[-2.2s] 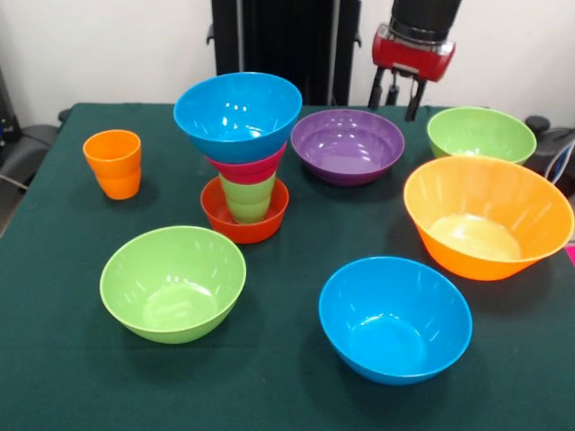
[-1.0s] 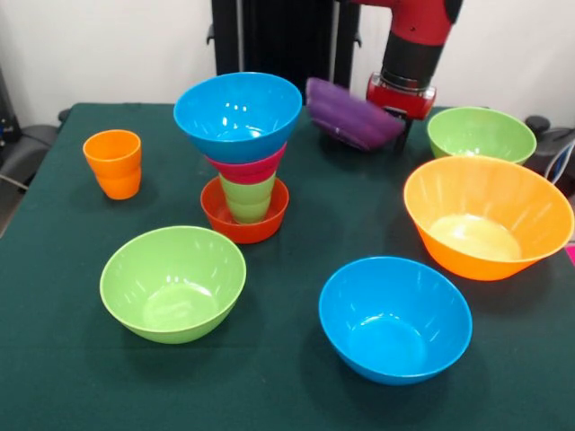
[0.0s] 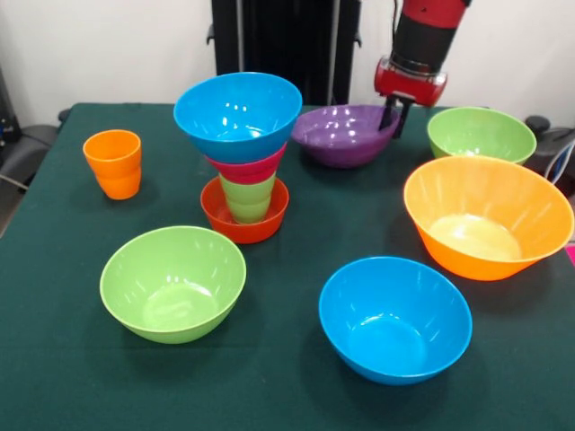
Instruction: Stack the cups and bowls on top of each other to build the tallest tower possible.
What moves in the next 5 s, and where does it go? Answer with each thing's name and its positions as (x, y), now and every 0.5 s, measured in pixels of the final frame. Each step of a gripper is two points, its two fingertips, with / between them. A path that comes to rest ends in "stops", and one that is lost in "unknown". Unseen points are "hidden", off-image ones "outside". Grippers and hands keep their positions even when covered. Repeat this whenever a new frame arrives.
purple bowl: (345, 136) (383, 107) (417, 48) (424, 1) (403, 0) (391, 1) (411, 11) (419, 29) (410, 24) (399, 20) (384, 23)
gripper: (393, 138)/(390, 137) (433, 105)/(433, 105) (468, 42)/(468, 42) outside outside outside (492, 4)/(492, 4) (488, 34)/(488, 34) (482, 26)/(482, 26) (464, 30)/(464, 30) (443, 38)/(443, 38)

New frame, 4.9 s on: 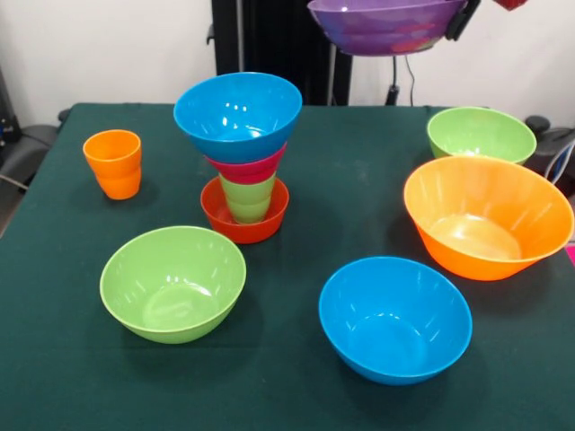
purple bowl: (387, 22) (371, 24) (354, 19) (330, 17) (282, 23) (234, 19) (221, 31) (236, 55) (237, 71) (223, 71) (227, 78)
gripper: (449, 35)/(449, 35) (434, 40)/(434, 40) (413, 36)/(413, 36) (393, 36)/(393, 36) (341, 45)/(341, 45) (286, 40)/(286, 40) (277, 49)/(277, 49) (297, 76)/(297, 76) (296, 90)/(296, 90) (281, 90)/(281, 90) (285, 96)/(285, 96)

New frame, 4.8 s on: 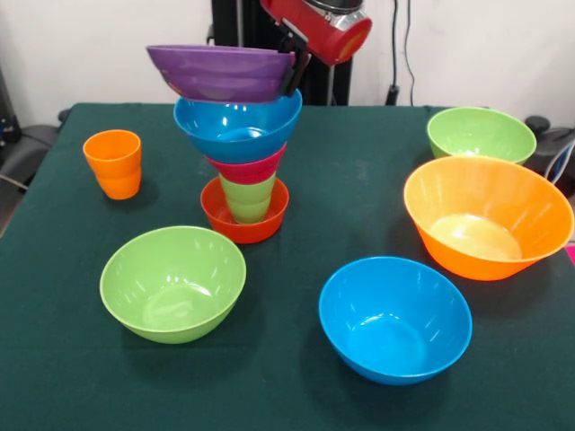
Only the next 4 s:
purple bowl: (222, 73) (234, 87) (239, 94) (249, 90) (255, 88) (240, 60) (231, 44) (229, 45) (239, 55)
gripper: (281, 92)/(281, 92) (293, 105)/(293, 105) (299, 111)/(299, 111) (311, 106)/(311, 106) (319, 105)/(319, 105) (304, 83)/(304, 83) (292, 69)/(292, 69) (292, 69)/(292, 69) (306, 84)/(306, 84)

